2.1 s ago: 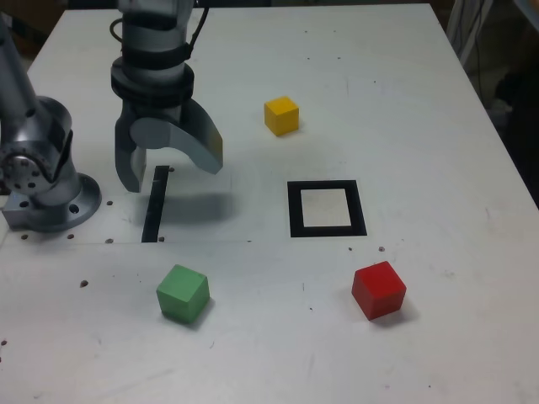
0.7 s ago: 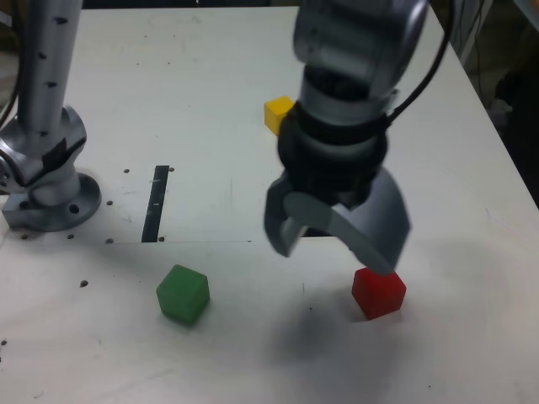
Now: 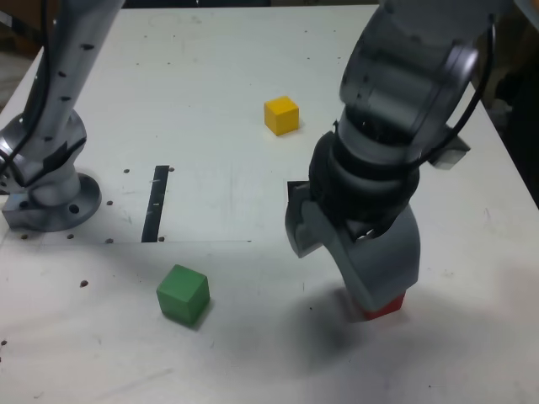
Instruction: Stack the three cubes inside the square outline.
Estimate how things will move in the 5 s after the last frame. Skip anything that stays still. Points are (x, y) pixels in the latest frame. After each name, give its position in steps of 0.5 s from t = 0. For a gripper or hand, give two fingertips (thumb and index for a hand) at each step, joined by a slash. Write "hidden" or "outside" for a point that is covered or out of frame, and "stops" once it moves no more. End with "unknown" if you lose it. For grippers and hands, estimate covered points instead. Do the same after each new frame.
red cube: (379, 290) (379, 290) (379, 290) (381, 292) (366, 268) (352, 156) (321, 170) (326, 190) (327, 198) stops
gripper: (379, 315)/(321, 248) (396, 337)/(342, 276) (403, 329)/(359, 280) (392, 311)/(366, 283) (375, 282)/(357, 266) (353, 151)/(332, 143) (326, 176)/(306, 172) (333, 197)/(313, 194) (370, 202)/(306, 192) (339, 140)/(271, 130) (313, 81)/(259, 86)

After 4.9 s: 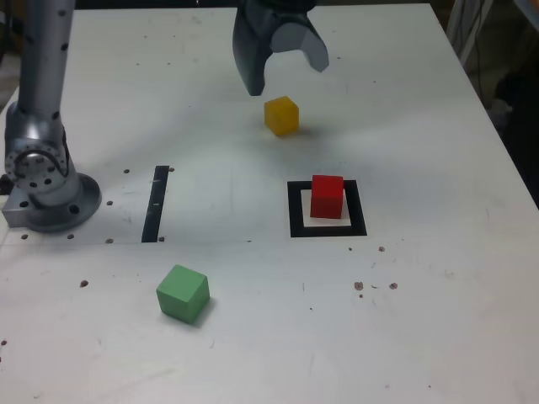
red cube: (327, 197) (327, 197) (327, 197) (327, 197) (286, 207) (245, 217) (204, 226) stops
yellow cube: (281, 116) (281, 116) (281, 116) (288, 113) (299, 106) (309, 99) (320, 93) (331, 141) (326, 164) (323, 187) (323, 194)
gripper: (312, 81)/(255, 84) (309, 97)/(261, 100) (309, 116)/(264, 117) (295, 120)/(269, 121) (287, 127)/(277, 127) (288, 121)/(281, 121) (313, 104)/(304, 104) (324, 150)/(315, 150) (316, 170)/(307, 169) (314, 200)/(305, 198) (314, 202)/(305, 201)

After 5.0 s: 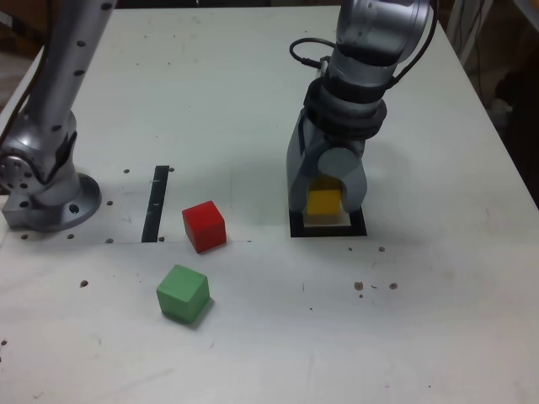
red cube: (204, 226) (204, 226) (204, 226) (204, 226) (204, 226) (204, 226) (204, 226) (204, 226) (204, 227) (215, 194) (279, 174)
yellow cube: (323, 194) (350, 199) (376, 203) (392, 205) stops
gripper: (314, 202)/(305, 201) (332, 197)/(323, 197) (404, 202)/(345, 198) (430, 188)/(354, 190) (352, 168)/(275, 162) (272, 183)/(193, 177) (239, 225)/(162, 224) (238, 238)/(175, 237) (205, 239)/(181, 239) (204, 213)/(193, 213) (280, 176)/(270, 176)

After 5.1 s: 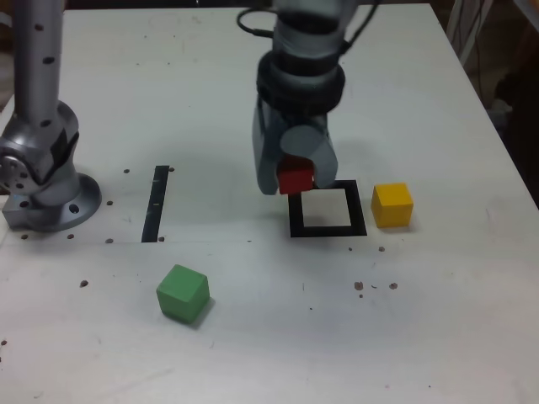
red cube: (295, 172) (319, 196) stops
gripper: (289, 181)/(279, 181) (315, 207)/(304, 206) (323, 209)/(306, 207) (337, 211)/(305, 208) (365, 214)/(300, 206) (364, 162)/(287, 157) (418, 146)/(336, 144) (427, 182)/(352, 176) (429, 205)/(358, 197) (406, 213)/(365, 209) (400, 219)/(375, 217)

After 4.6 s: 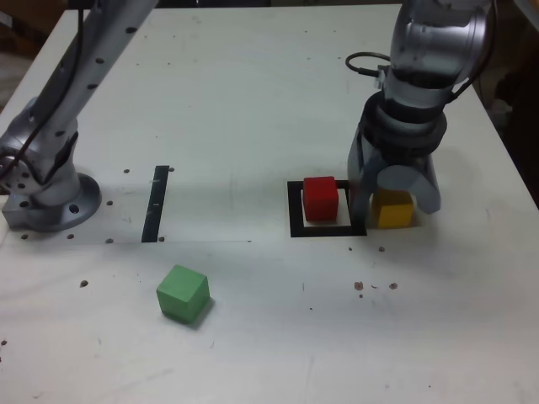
yellow cube: (392, 205) (392, 201) (371, 171) (337, 143) (327, 167) (324, 174) stops
gripper: (402, 212)/(367, 209) (397, 219)/(376, 217) (384, 171)/(367, 170) (331, 163)/(315, 161) (323, 180)/(308, 179) (323, 189)/(308, 188) (334, 190)/(308, 188) (367, 190)/(300, 186) (355, 156)/(278, 153) (268, 221)/(186, 187) (208, 294)/(146, 246)

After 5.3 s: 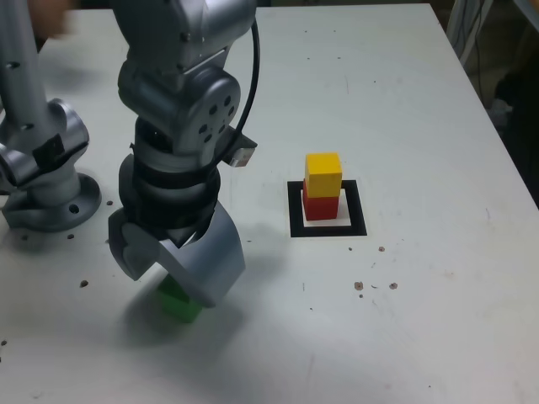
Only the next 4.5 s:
yellow cube: (323, 175) (323, 175) (277, 116) (277, 116) (277, 116) hidden (277, 116) stops
green cube: (183, 294) (183, 294) (183, 294) (183, 290) (196, 234) (248, 157) (301, 143) (324, 154) (342, 167) (359, 181)
human hand: (35, 32)/(64, 32) (292, 177)/(357, 163) (252, 117)/(295, 104) outside outside outside outside outside outside outside
gripper: (220, 308)/(153, 264) (200, 320)/(154, 292) (191, 320)/(166, 305) (189, 316)/(171, 306) (197, 255)/(179, 247) (257, 174)/(238, 169) (304, 163)/(286, 159) (323, 171)/(305, 167) (342, 174)/(309, 167) (390, 175)/(311, 159)

